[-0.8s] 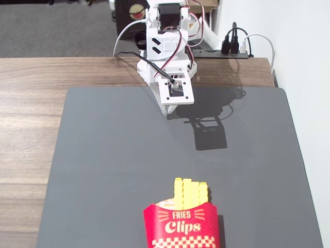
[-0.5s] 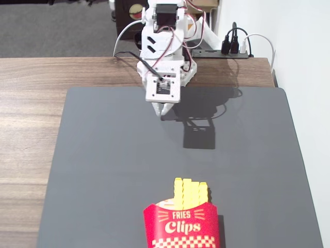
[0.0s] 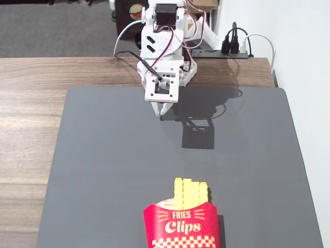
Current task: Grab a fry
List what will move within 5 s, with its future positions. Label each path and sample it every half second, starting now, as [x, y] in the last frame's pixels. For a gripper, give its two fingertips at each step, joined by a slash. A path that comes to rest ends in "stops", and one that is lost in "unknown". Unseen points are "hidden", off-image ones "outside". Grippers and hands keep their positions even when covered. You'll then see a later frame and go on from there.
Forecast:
yellow fry clip: [187, 203] [187, 203] [187, 203] [187, 203] [187, 203] [187, 203] [187, 203] [183, 203] [178, 203] stops
yellow fry clip: [178, 202] [178, 202] [178, 202] [178, 202] [178, 202] [178, 202] [178, 202] [175, 203] [170, 204] [167, 204] [167, 205]
gripper: [159, 114]/[159, 114] [163, 112]/[163, 112] [161, 103]/[161, 103] [154, 123]/[168, 123] [157, 156]/[171, 156] [174, 172]/[188, 172] [195, 179]/[195, 179] [203, 184]/[203, 184] [178, 181]/[178, 181] [164, 161]/[165, 161] [163, 176]/[177, 176]

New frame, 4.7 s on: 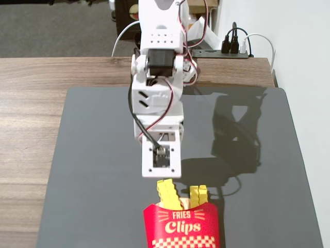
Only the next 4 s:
yellow fry clip: [176, 203] [176, 203] [176, 203] [175, 200] [173, 190] [171, 180] [167, 161] [162, 135] [159, 120]
yellow fry clip: [167, 204] [167, 205] [167, 207] [166, 208] [166, 210] stops
gripper: [157, 167]/[168, 168] [164, 181]/[178, 180] [164, 188]/[180, 187] [166, 192]/[177, 191] [165, 190]/[170, 190] [167, 165]/[171, 166] [165, 137]/[170, 138] [156, 109]/[161, 109] [151, 104]/[156, 105]

